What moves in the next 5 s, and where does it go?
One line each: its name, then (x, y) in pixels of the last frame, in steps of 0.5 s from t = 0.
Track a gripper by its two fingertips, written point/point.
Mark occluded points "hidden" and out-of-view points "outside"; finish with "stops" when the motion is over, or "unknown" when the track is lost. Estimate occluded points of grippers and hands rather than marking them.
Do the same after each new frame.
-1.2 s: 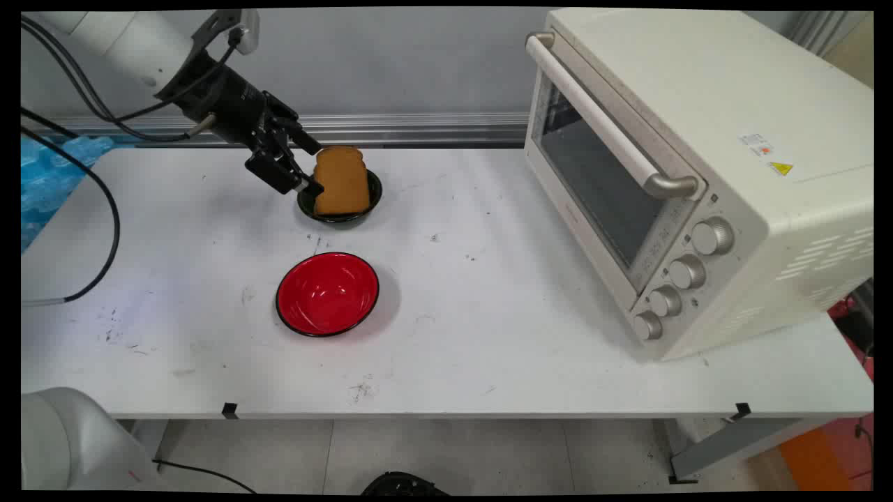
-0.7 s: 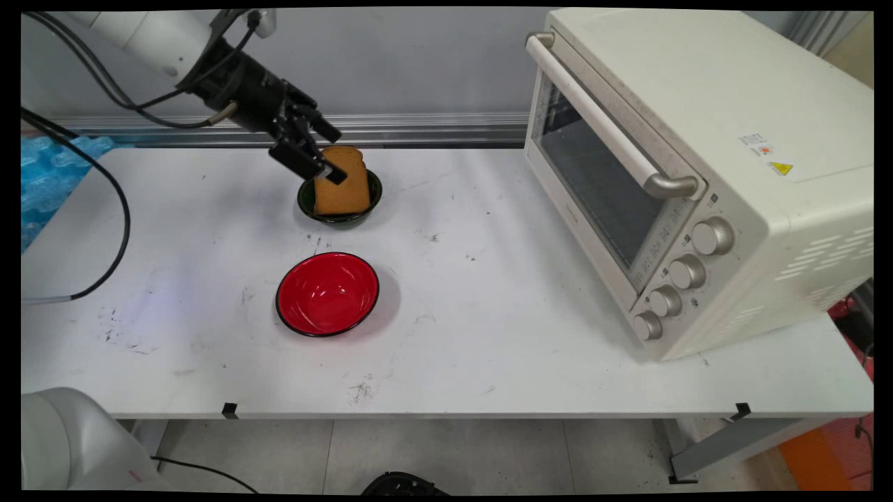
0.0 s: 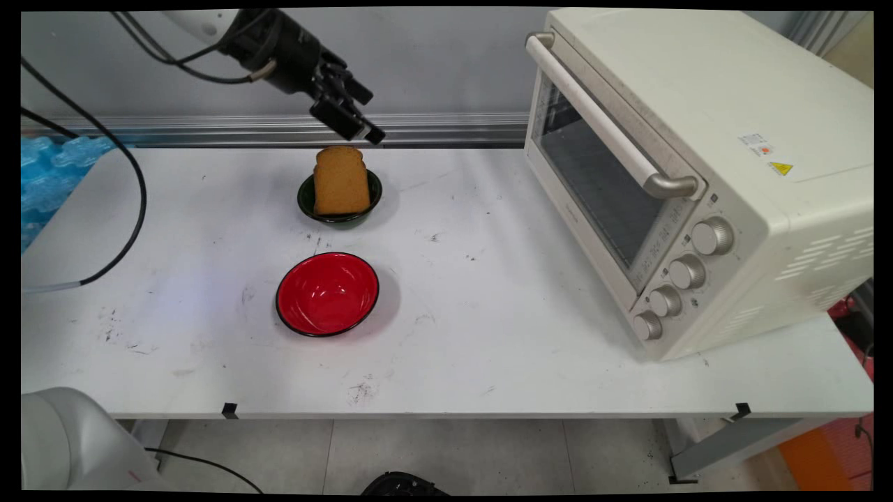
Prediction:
black robot gripper: (381, 138)/(368, 99) (402, 118)/(391, 87) (426, 91)/(412, 67) (457, 75)/(441, 54) (491, 64)/(474, 43) (534, 54)/(516, 34) (563, 52)/(545, 32) (580, 61)/(561, 39) (594, 69)/(573, 46) (603, 79)/(583, 55) (598, 91)/(579, 67)

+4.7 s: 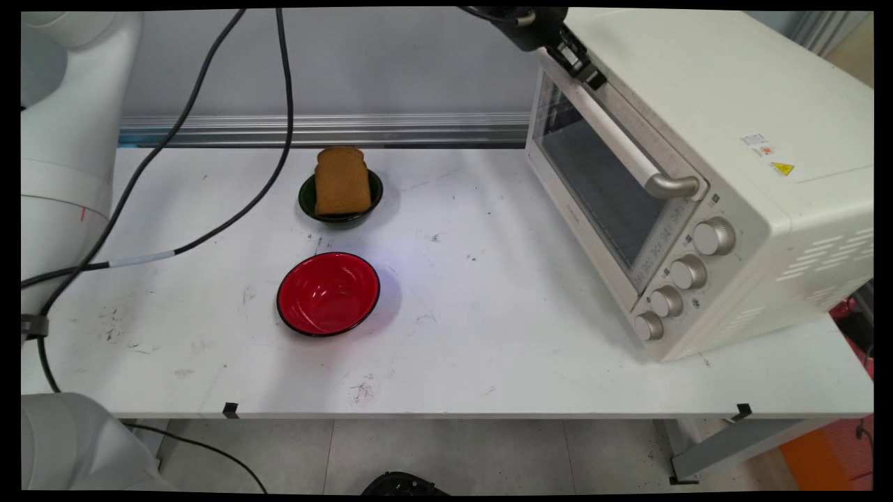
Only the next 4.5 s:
toaster oven glass door with handle: (603, 167) (603, 167) (599, 169) (585, 173) (568, 180) (552, 187) (544, 192) (535, 200) (525, 210) (518, 218)
black robot gripper: (601, 85)/(582, 61) (596, 94)/(577, 70) (586, 98)/(569, 77) (562, 109)/(548, 89) (534, 128)/(523, 110) (514, 147)/(503, 129) (502, 156)/(493, 137) (479, 168)/(470, 150) (456, 182)/(448, 164) (441, 192)/(434, 176)

